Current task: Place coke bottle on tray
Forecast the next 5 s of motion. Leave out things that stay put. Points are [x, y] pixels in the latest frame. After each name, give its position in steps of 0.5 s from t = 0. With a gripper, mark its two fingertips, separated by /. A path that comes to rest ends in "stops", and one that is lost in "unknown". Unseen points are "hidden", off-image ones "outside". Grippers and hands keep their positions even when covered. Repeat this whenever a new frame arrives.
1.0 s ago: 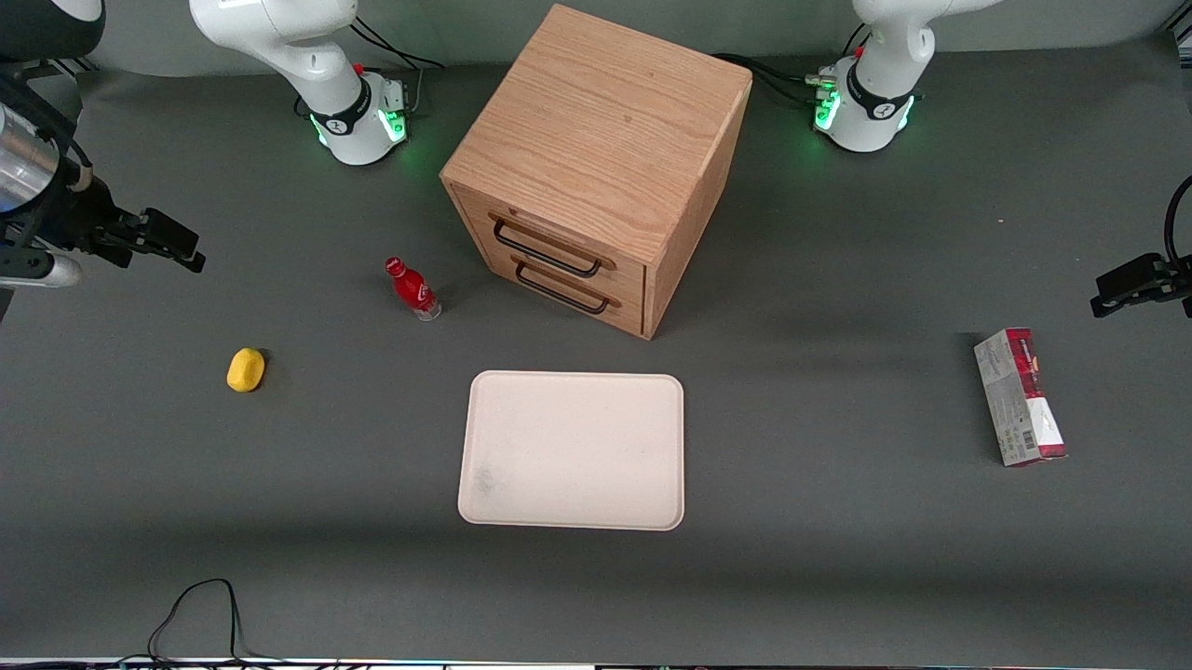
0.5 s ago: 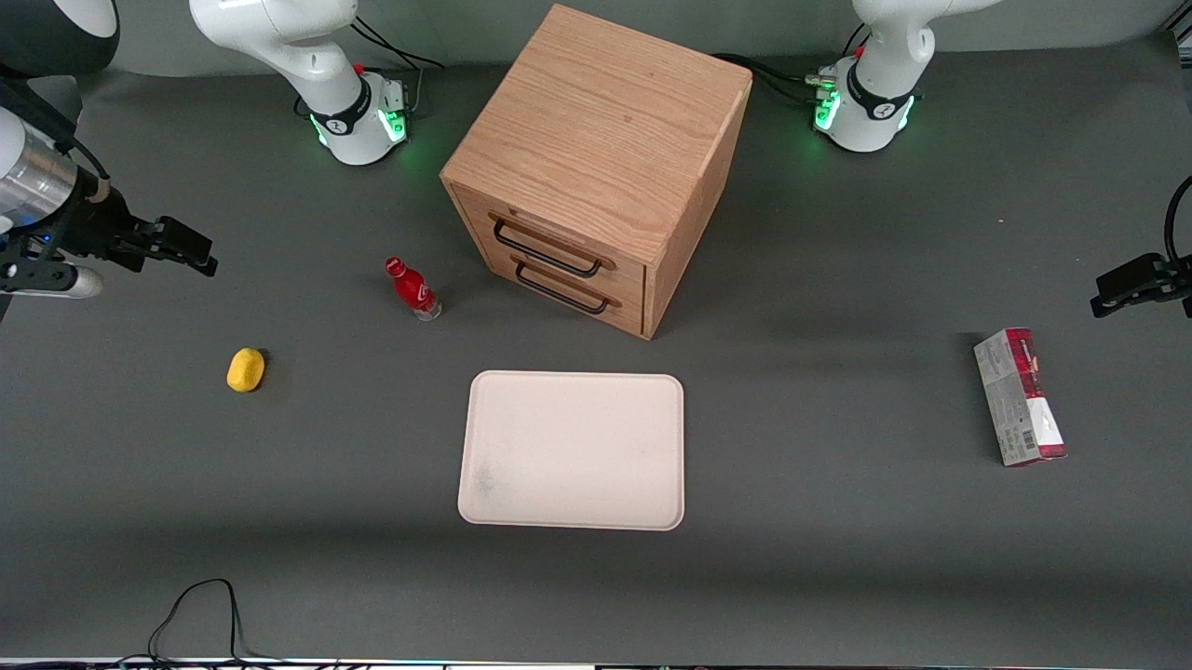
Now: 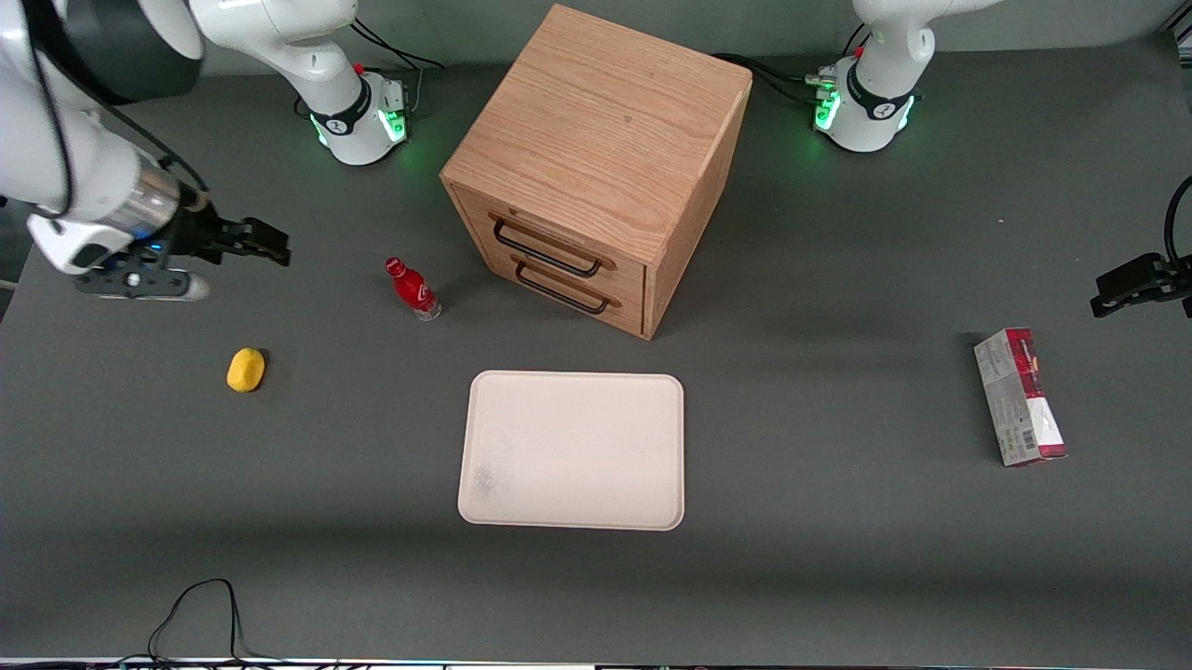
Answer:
red coke bottle: [414, 289] [414, 289] [414, 289] [414, 289] [414, 289] [412, 292] [398, 294] [369, 328] [427, 421] [464, 467] [476, 479]
gripper: [224, 259]/[287, 260] [319, 263]/[373, 264] [362, 270]/[413, 271] [381, 277]/[429, 278] [394, 276]/[420, 277] [394, 278]/[415, 278] [378, 277]/[402, 278] [339, 312]/[368, 312] [401, 410]/[428, 408] [447, 470]/[471, 467] [454, 471]/[478, 469]

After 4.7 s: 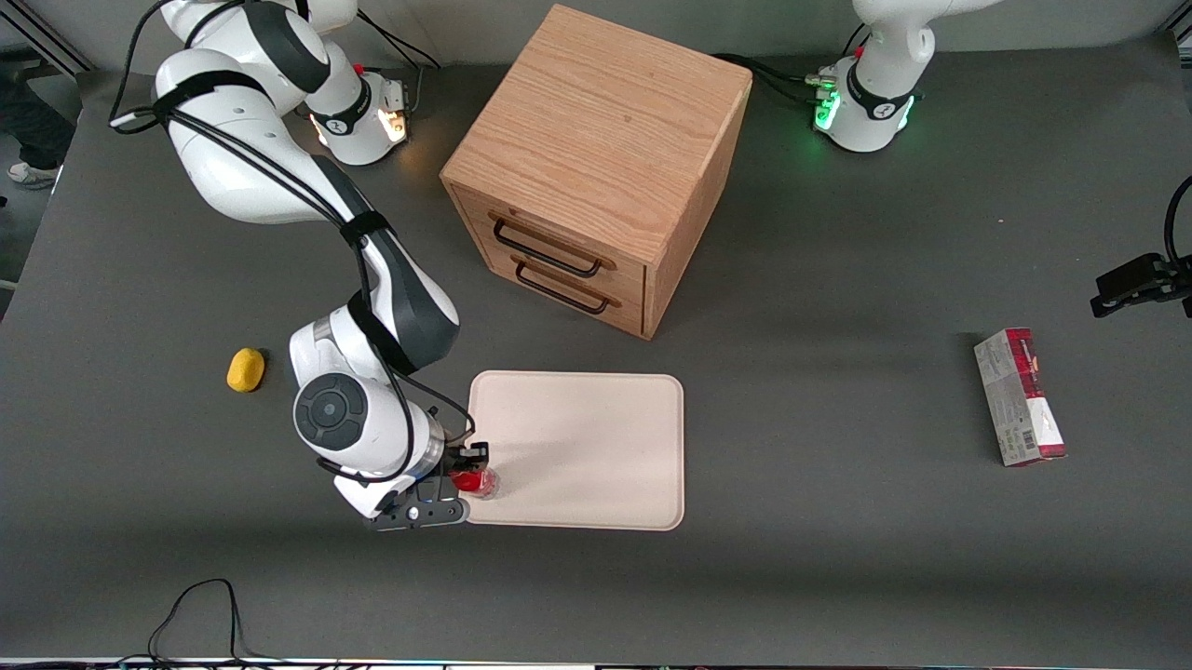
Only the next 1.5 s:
gripper: [451, 471]/[475, 468] [455, 473]/[479, 470] [423, 479]/[481, 473] [301, 403]/[365, 404]

